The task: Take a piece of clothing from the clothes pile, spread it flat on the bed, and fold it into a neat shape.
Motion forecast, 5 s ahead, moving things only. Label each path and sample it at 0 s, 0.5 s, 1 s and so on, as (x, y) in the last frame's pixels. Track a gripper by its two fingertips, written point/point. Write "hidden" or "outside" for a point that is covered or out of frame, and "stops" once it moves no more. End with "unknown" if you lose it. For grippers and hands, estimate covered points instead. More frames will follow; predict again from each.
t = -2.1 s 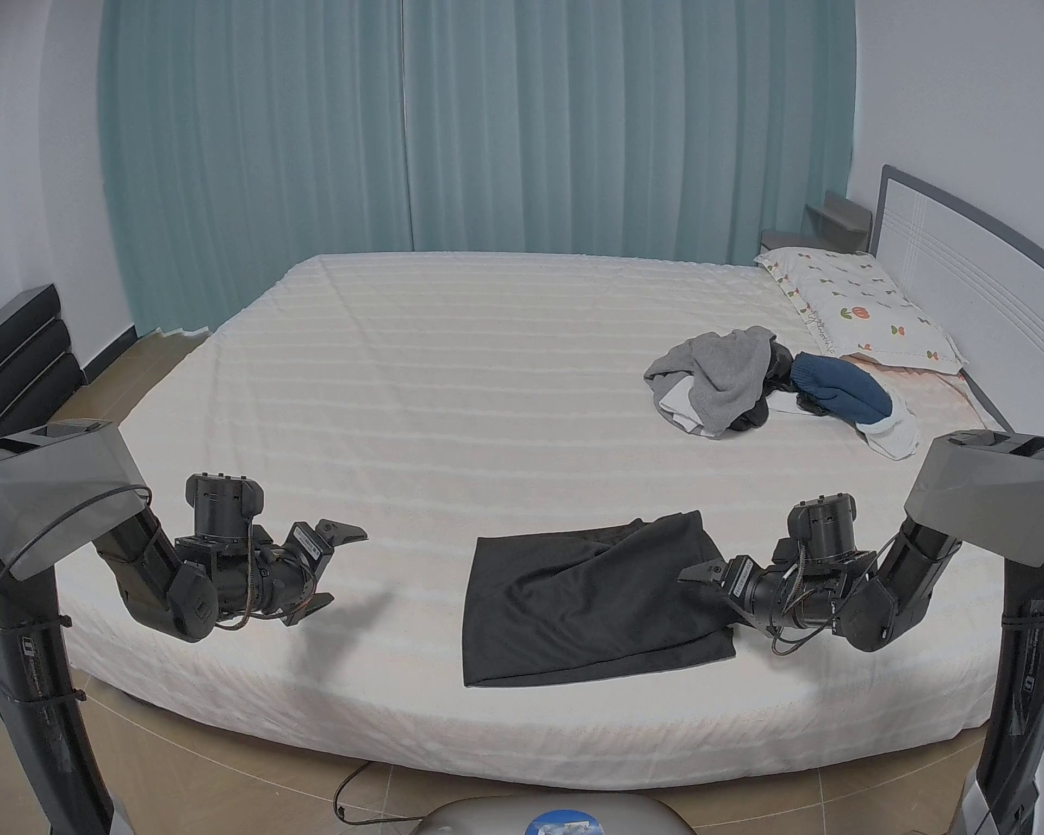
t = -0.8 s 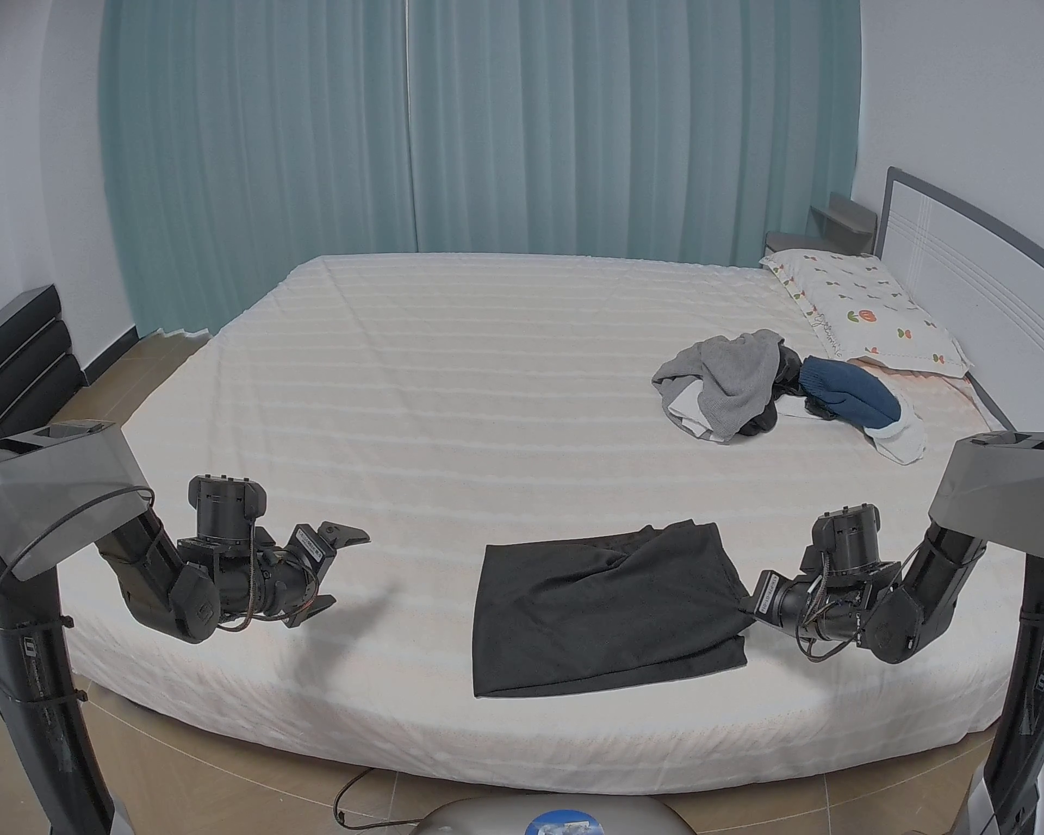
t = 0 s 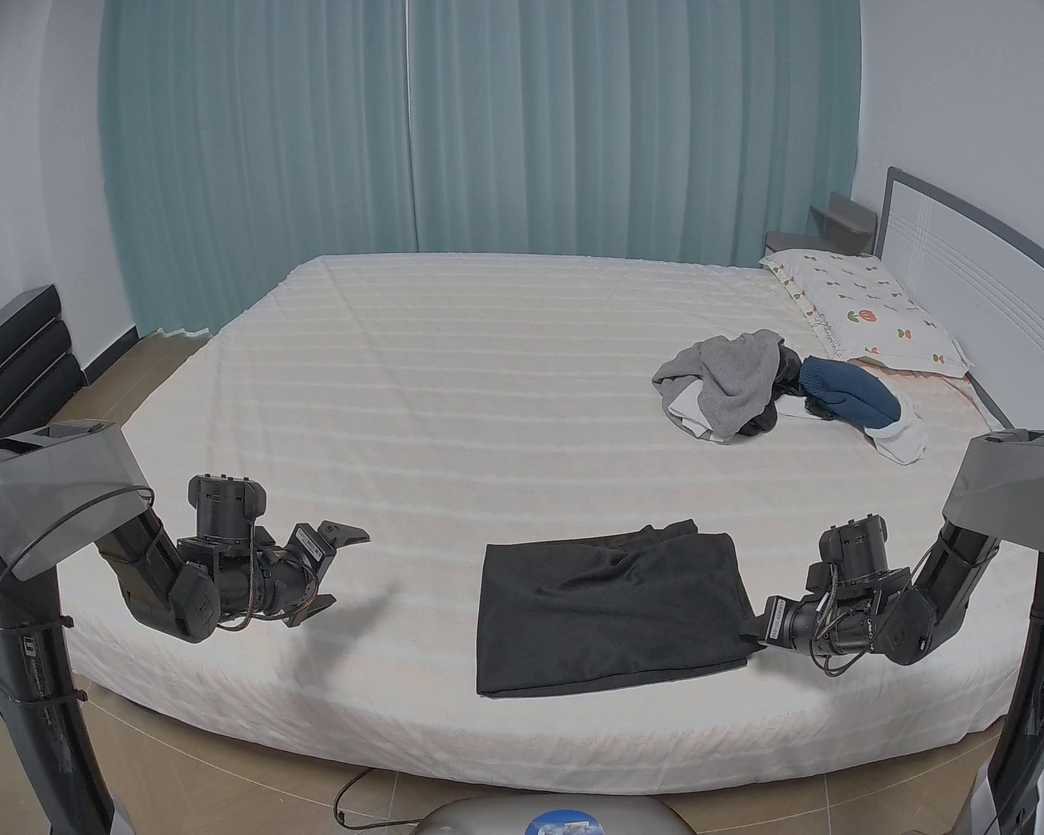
black folded garment: (613, 613) (612, 613) (594, 618) (594, 630) (594, 643) stops
robot's left gripper: (333, 597)/(366, 538) (335, 594)/(367, 534) (333, 591)/(365, 532) (334, 591)/(366, 532) (379, 600)/(420, 544) (397, 598)/(446, 551) (435, 587)/(488, 546) (445, 592)/(502, 557) (466, 575)/(469, 573) (450, 575)/(453, 573) (446, 579)/(450, 577)
robot's right gripper: (738, 616)/(773, 627) (721, 551)/(770, 587) (715, 539)/(760, 580) (703, 538)/(746, 582) (693, 539)/(734, 585) (712, 568)/(714, 571) stops

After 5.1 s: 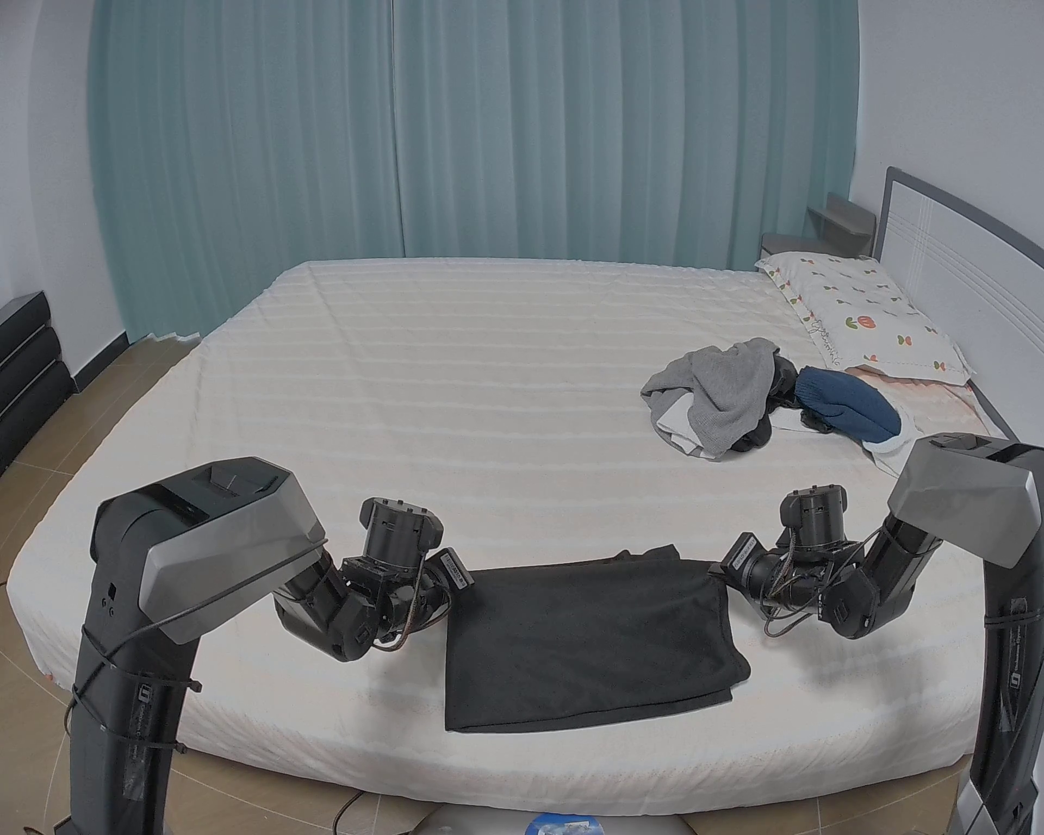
robot's left gripper: (442, 582)/(454, 574) (420, 590)/(474, 549) (406, 600)/(457, 558) stops
robot's right gripper: (712, 560)/(720, 570) (705, 569)/(746, 610) (712, 639)/(764, 665) (741, 671)/(744, 672) (740, 672)/(753, 675) (709, 591)/(761, 620) (696, 540)/(733, 588) (717, 560)/(718, 562) (720, 557)/(722, 560) (705, 531)/(739, 580) (719, 529)/(751, 578)

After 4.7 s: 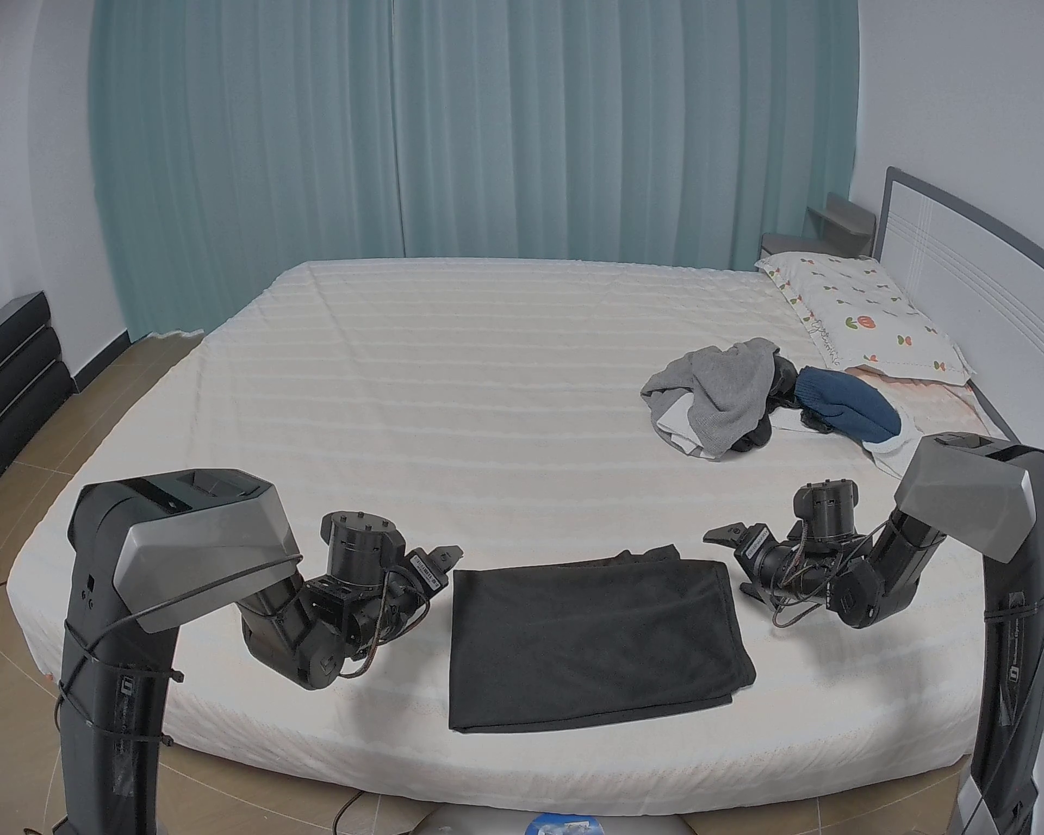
black folded garment: (595, 643) (595, 628) (595, 618) (595, 618) (595, 617) (594, 617) (591, 617) (588, 618) (584, 618) (581, 618) (576, 618)
robot's left gripper: (406, 595)/(457, 553) (417, 602)/(469, 561) (445, 616)/(502, 583) (456, 614)/(516, 587) (479, 598)/(483, 596) (471, 595)/(475, 593) (462, 594)/(466, 592) (458, 592)/(462, 589) (453, 593)/(458, 590) (449, 593)/(454, 590) (445, 595)/(449, 592)

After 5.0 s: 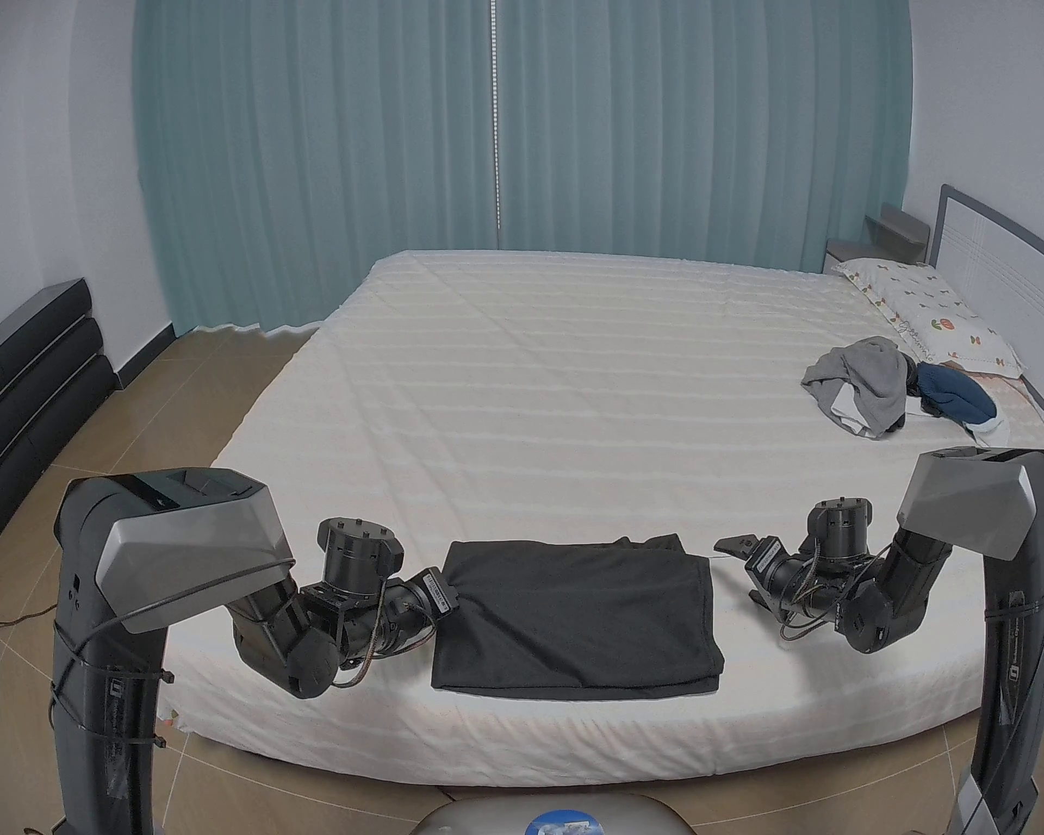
robot's left gripper: (445, 595)/(449, 592) (447, 597)/(451, 595) (426, 611)/(475, 582) (416, 609)/(473, 575) (397, 596)/(447, 554) (328, 564)/(373, 516) (252, 508)/(307, 461) (124, 473)/(187, 445) (28, 538)/(86, 537) outside/(26, 629) outside/(21, 677)
robot's right gripper: (719, 540)/(750, 588) (718, 540)/(750, 588) (719, 540)/(750, 588) (718, 540)/(750, 588) (718, 540)/(750, 588) (716, 544)/(752, 590) (759, 504)/(804, 549) (854, 493)/(910, 512) (941, 527)/(993, 526) (998, 626)/outside (1022, 673)/outside

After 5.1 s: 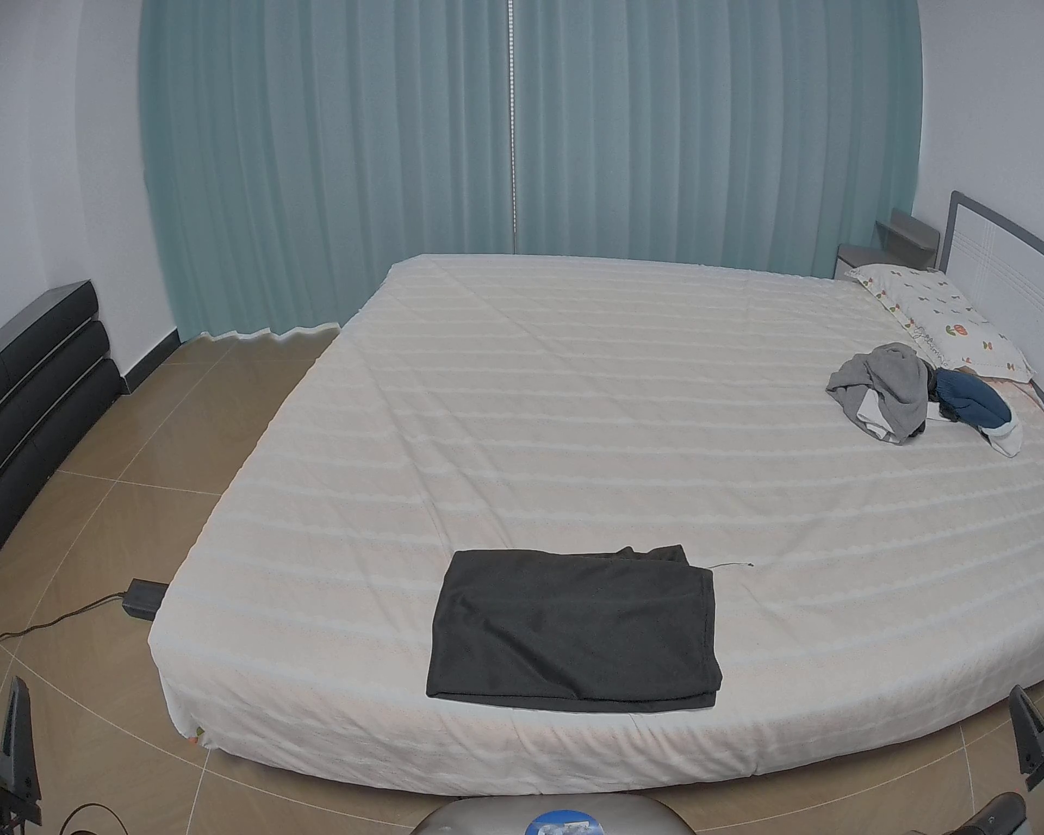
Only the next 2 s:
robot's left gripper: outside/(22, 679) outside/(45, 678) (6, 668)/(74, 697) (39, 683)/(112, 725) (53, 696)/(128, 739)
robot's right gripper: (1022, 680)/outside (1015, 688)/outside (989, 694)/outside (973, 710)/(1029, 672) (977, 705)/(1034, 664)

